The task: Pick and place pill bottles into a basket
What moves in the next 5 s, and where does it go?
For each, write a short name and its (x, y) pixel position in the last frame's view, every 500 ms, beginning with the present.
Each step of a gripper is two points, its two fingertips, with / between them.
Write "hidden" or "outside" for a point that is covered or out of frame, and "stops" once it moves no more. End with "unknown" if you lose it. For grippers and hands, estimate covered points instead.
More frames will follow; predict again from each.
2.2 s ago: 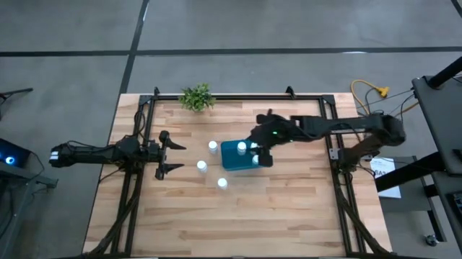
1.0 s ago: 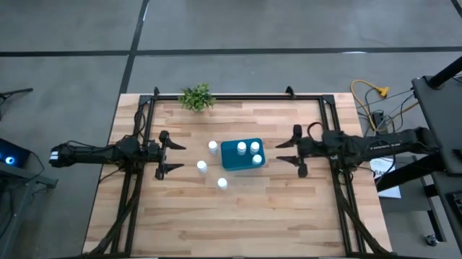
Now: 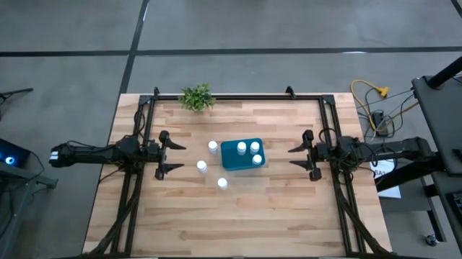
robot's left gripper: (186, 150)/(184, 164) (186, 150)/(184, 164) (186, 150)/(184, 164) (186, 150)/(184, 164) (186, 149)/(184, 164) (185, 148)/(184, 163) (185, 148)/(184, 163) (184, 143)/(185, 157) (184, 140)/(185, 154) (185, 141)/(185, 153) (191, 145)/(191, 156)

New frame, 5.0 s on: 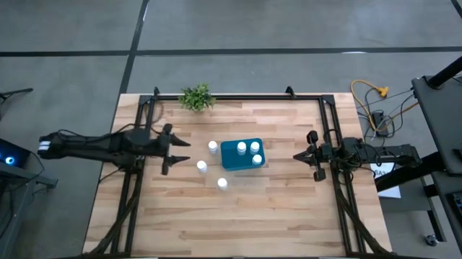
robot's left gripper: (191, 145)/(191, 156) (198, 146)/(197, 157) (196, 143)/(195, 155) (197, 141)/(197, 153) (196, 132)/(196, 144) (197, 130)/(197, 141) (204, 138)/(203, 148) (207, 141)/(206, 151) (212, 154)/(209, 164) (218, 169)/(214, 179) (223, 172)/(218, 182)

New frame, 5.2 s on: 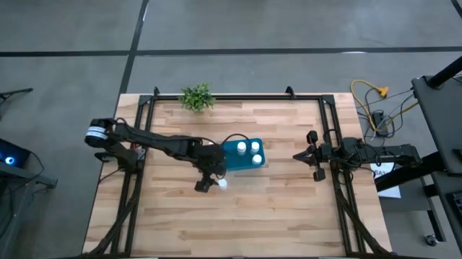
white pill bottle: (222, 184) (222, 184) (222, 184) (222, 184) (222, 184) (222, 184) (223, 184) (223, 183) (224, 183) (226, 179) (233, 168)
robot's left gripper: (225, 174)/(220, 184) (226, 180)/(221, 190) (228, 177)/(223, 187) (227, 176)/(223, 186) (227, 176)/(222, 186) (228, 177)/(224, 187) (232, 179)/(227, 189) (231, 178)/(227, 188) (231, 180)/(228, 186) (233, 178)/(230, 185) (237, 160)/(234, 167)

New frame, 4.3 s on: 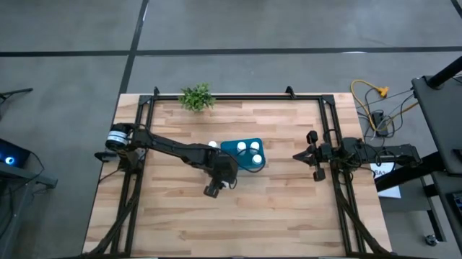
white pill bottle: (224, 183) (230, 173) (237, 162) (241, 157) stops
robot's left gripper: (231, 180)/(228, 186) (234, 168)/(231, 175) (240, 153)/(237, 159) (244, 150)/(242, 157) (246, 147)/(243, 154) (248, 151)/(246, 158) (248, 153)/(245, 160) stops

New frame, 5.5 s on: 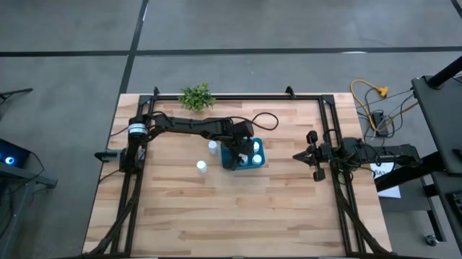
robot's left gripper: (249, 154)/(247, 160) (248, 155)/(245, 161) (249, 153)/(247, 159) (251, 156)/(249, 161) (248, 156)/(246, 162) (250, 156)/(245, 165) (251, 156)/(247, 165) (251, 154)/(246, 164) (240, 139)/(236, 150) (225, 132)/(223, 144) (218, 129)/(217, 140)

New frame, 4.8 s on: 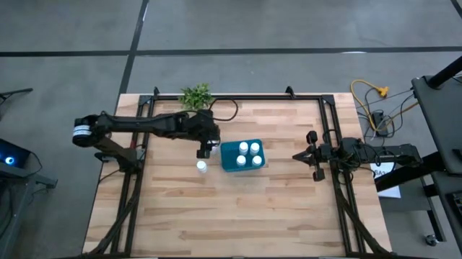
robot's left gripper: (220, 129)/(219, 141) (217, 131)/(217, 142) (216, 135)/(216, 146) (215, 138)/(214, 149) (214, 138)/(213, 148) (212, 132)/(211, 143) (218, 136)/(216, 146) (217, 135)/(216, 144) (216, 137)/(214, 147) stops

